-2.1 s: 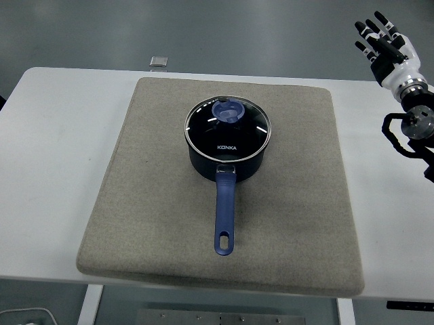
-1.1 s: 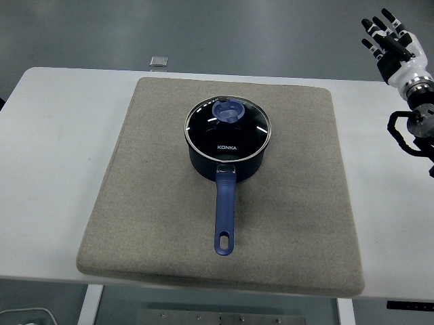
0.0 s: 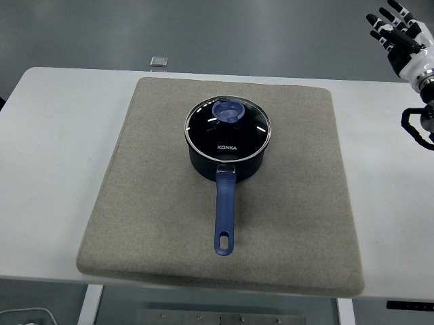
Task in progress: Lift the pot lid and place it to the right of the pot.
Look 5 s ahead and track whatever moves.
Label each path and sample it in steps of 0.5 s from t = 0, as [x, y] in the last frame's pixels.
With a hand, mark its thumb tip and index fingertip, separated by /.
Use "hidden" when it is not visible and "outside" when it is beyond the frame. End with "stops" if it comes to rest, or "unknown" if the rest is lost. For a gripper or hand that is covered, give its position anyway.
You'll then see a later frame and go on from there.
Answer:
white and black robot hand: [368, 16]/[389, 1] [352, 8]/[363, 0] [323, 33]/[321, 4] [293, 68]/[264, 16] [278, 86]/[240, 42] [265, 104]/[224, 64] [259, 116]/[209, 83] [262, 121]/[213, 91] [261, 123]/[206, 97] [261, 124]/[207, 99] [256, 127]/[203, 102]

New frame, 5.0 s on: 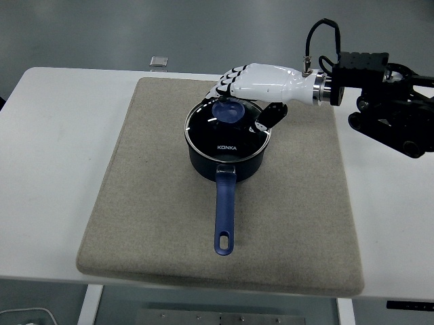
white and black robot hand: [256, 127]/[203, 102] [252, 127]/[199, 103] [252, 127]/[201, 102] [252, 125]/[202, 100] [253, 123]/[202, 98] [248, 124]/[197, 101] [243, 126]/[191, 104] [243, 127]/[194, 105] [246, 125]/[200, 103] [249, 122]/[204, 100] [250, 124]/[207, 102]

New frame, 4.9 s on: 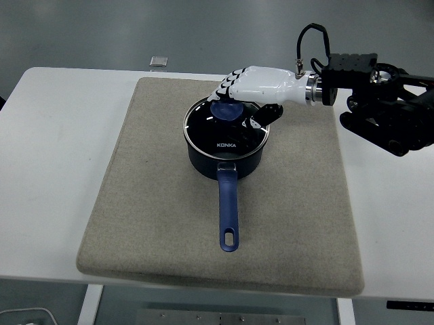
glass pot lid with blue knob: [227, 127] [227, 127] [227, 127] [227, 127] [228, 128] [227, 124] [227, 122] [236, 105] [248, 97] [258, 95] [278, 90]
white and black robot hand: [250, 124]/[207, 102] [250, 125]/[205, 103] [250, 126]/[206, 104] [252, 127]/[207, 106] [252, 125]/[207, 106] [251, 121]/[207, 101] [250, 118]/[207, 98] [253, 101]/[215, 83] [256, 91]/[228, 76] [265, 89]/[238, 73] [284, 85]/[259, 68]

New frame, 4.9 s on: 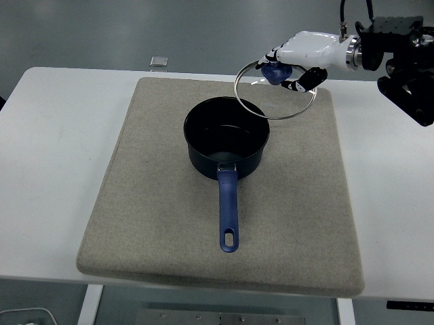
glass pot lid with blue knob: [275, 89] [289, 94] [298, 100] [302, 109] [310, 117] [313, 124] [310, 129] stops
white and black robot hand: [281, 84]/[256, 67] [295, 90]/[271, 73] [304, 96]/[280, 80] [308, 104]/[284, 89] [316, 113]/[293, 97] [319, 120]/[296, 104] [316, 126]/[294, 108] [315, 128]/[294, 109] [320, 131]/[296, 106] [332, 114]/[306, 83] [303, 37]/[290, 17]

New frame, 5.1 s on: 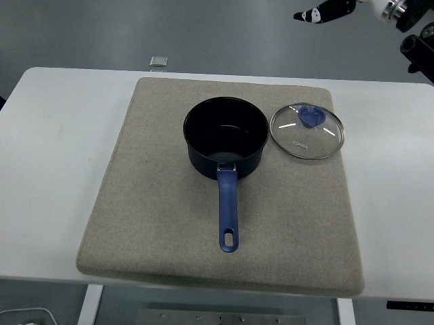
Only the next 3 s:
white and black robot hand: [294, 17]/[285, 0] outside outside [323, 18]/[344, 8] [315, 28]/[337, 14] [315, 32]/[337, 19] [321, 29]/[344, 16]

